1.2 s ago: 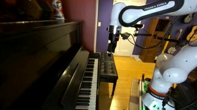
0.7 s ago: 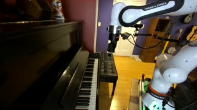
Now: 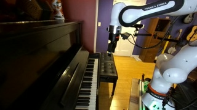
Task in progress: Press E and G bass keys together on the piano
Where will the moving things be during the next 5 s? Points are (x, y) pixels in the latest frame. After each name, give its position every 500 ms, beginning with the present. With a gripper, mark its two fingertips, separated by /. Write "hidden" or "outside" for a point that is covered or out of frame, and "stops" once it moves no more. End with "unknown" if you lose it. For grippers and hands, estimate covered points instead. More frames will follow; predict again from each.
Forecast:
gripper: (113, 53)/(109, 57) (113, 53)/(109, 57) (110, 59)/(108, 65) (106, 79)/(106, 89) (101, 105)/outside outside outside outside outside outside outside

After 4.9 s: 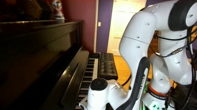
gripper: outside outside outside outside outside outside outside outside outside outside (111, 101)/outside

